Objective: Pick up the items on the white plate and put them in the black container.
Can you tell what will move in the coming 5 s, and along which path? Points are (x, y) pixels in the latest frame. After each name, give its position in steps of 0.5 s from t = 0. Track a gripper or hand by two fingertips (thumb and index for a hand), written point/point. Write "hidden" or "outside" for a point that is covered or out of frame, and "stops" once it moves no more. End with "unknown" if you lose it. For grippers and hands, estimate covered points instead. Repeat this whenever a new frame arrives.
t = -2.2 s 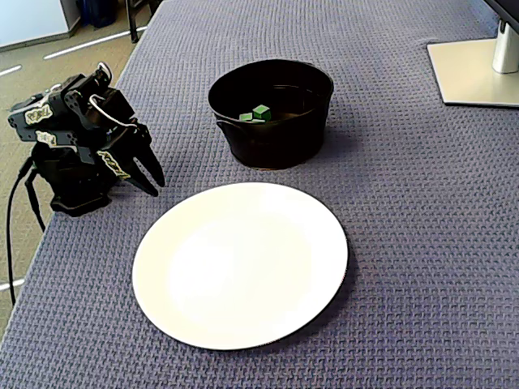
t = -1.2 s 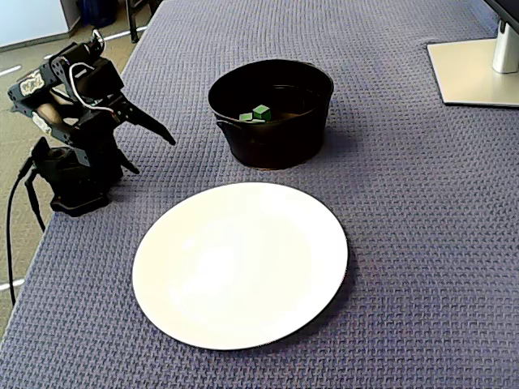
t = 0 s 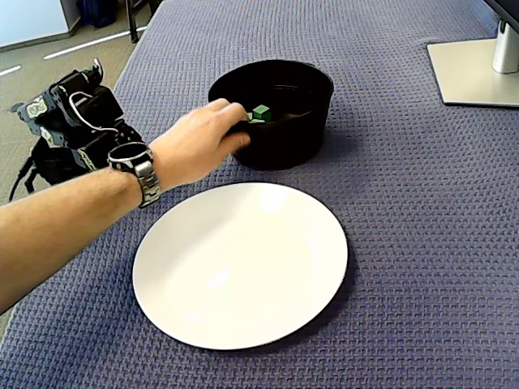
black container: (271, 113) (272, 182) (256, 145) (251, 107) (267, 95) (280, 109) stops
green cube: (261, 113) hidden hidden (251, 216) stops
green cube: hidden hidden hidden (187, 292) (187, 292) (184, 288) (177, 278) stops
green cube: hidden hidden hidden (205, 283) (205, 283) (209, 277) (219, 261) stops
green cube: (257, 126) hidden hidden (282, 233) stops
green cube: (247, 121) hidden hidden (268, 246) (268, 246) (268, 246) (268, 246) (265, 250) stops
black robot gripper: (141, 194)/(162, 170) (144, 195)/(171, 169) (144, 195)/(171, 169) (144, 195)/(171, 169) (144, 195)/(171, 169) (144, 195)/(171, 169) (144, 195)/(171, 169) (144, 195)/(170, 169) (144, 202)/(170, 177) (133, 184)/(164, 162) (139, 197)/(157, 198)
human hand: (248, 139)/(245, 116) (192, 168)/(187, 157) (175, 145)/(175, 148) (192, 126)/(192, 125) (230, 167)/(228, 146) (225, 246)/(239, 220) (228, 259)/(265, 237) outside outside outside outside

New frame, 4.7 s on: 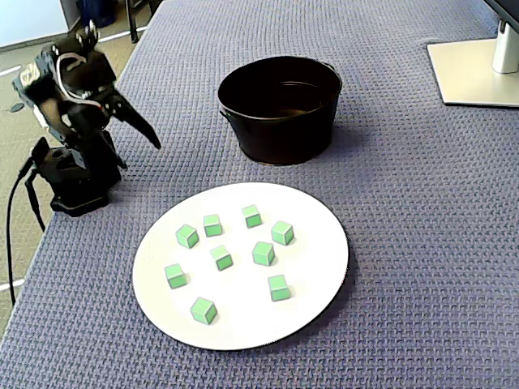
green cube: (187, 237) (187, 237) (187, 237) (187, 237) (185, 230) (212, 144) (260, 90) hidden hidden hidden hidden
black robot gripper: (126, 168)/(160, 148) (148, 217)/(155, 232) (173, 226)/(183, 242) (184, 230)/(194, 246) (182, 225)/(192, 240) (205, 145)/(220, 139) (252, 99)/(266, 84) (260, 108)/(279, 89) (233, 112)/(262, 82) (187, 171)/(224, 159) (183, 200)/(221, 195)

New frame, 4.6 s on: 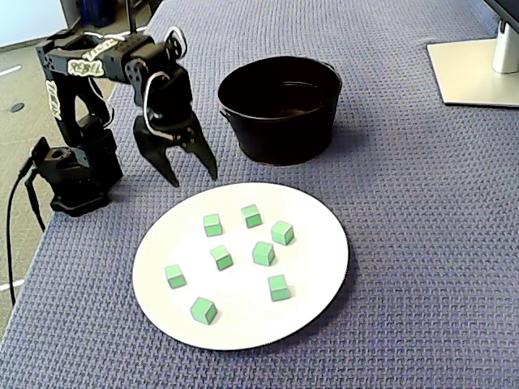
green cube: (212, 225) (212, 225) (212, 225) (232, 187) (257, 140) hidden hidden hidden hidden hidden hidden
green cube: (251, 216) (251, 216) (251, 216) (251, 216) (251, 216) (251, 216) (251, 216) (251, 216) (251, 217) (249, 217) (257, 64)
black robot gripper: (177, 186)/(215, 179) (185, 204)/(222, 199) (192, 222)/(230, 218) (216, 190)/(247, 182) (244, 145)/(268, 131) (264, 108)/(290, 83) (250, 128)/(284, 101) (229, 198)/(268, 184) (236, 214)/(272, 201) (238, 218)/(261, 210) (250, 72)/(261, 55)

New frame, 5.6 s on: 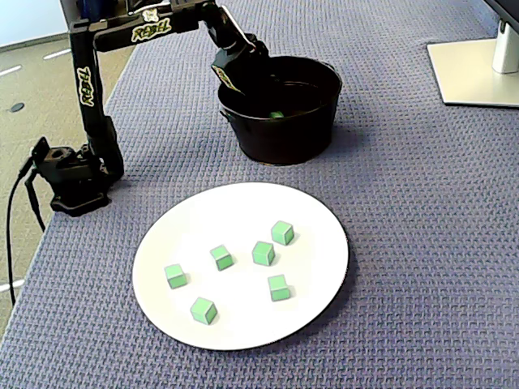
green cube: (277, 118) (255, 122) (255, 122) (255, 122) (255, 122) (255, 122) (255, 122) (255, 122) (255, 122) (255, 122) hidden
green cube: (175, 276) (175, 276) (175, 276) (175, 276) (175, 276) (178, 243) (203, 177) (289, 97) (300, 119) stops
green cube: (221, 258) (221, 258) (221, 258) (221, 258) (221, 258) (221, 258) (221, 258) (221, 258) (221, 258) (221, 258) (228, 222)
black robot gripper: (265, 110)/(284, 89) (170, 145)/(206, 119) (112, 284)/(113, 249) (147, 281)/(146, 250) (171, 289)/(167, 262) (184, 256)/(177, 234) (209, 188)/(205, 170) (271, 102)/(289, 81) (229, 151)/(261, 115) (197, 249)/(232, 223) (208, 226)/(237, 203)

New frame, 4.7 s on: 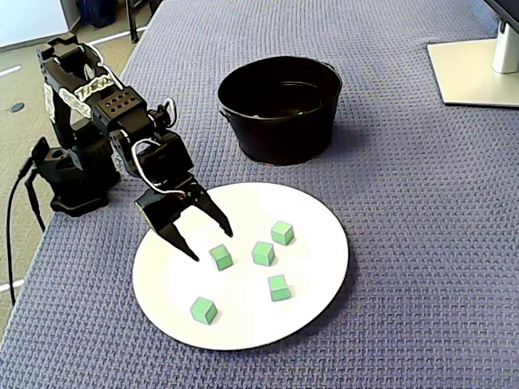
green cube: (221, 258) (232, 199) (243, 140) (255, 117) (268, 118) (278, 118) stops
green cube: (282, 233) (282, 233) (282, 233) (282, 233) (282, 233) (282, 233) (282, 233) (279, 231) (271, 214) (270, 87) (271, 53)
black robot gripper: (198, 260)/(231, 236) (215, 204)/(241, 182) (232, 147)/(250, 128) (241, 120)/(262, 97) (245, 112)/(274, 82) (248, 132)/(284, 105) (251, 218)/(287, 218) (262, 227)/(292, 232) (260, 210)/(285, 215) (264, 93)/(277, 82) (263, 62)/(274, 45)

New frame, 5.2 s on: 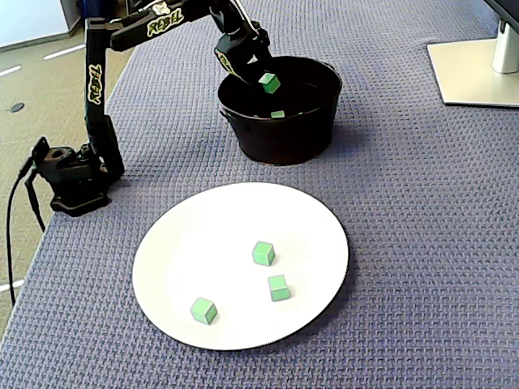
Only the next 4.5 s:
green cube: (264, 253) (264, 253) (264, 253) (261, 252) (259, 250) (257, 241) (261, 204) (264, 166) (266, 62) (267, 105)
black robot gripper: (259, 89)/(274, 74) (257, 60)/(279, 34) (206, 91)/(234, 53) (208, 149)/(239, 120) (225, 210)/(260, 196) (241, 251)/(277, 248) (247, 212)/(277, 206) (254, 172)/(277, 163) (263, 73)/(277, 58) (262, 81)/(288, 58)

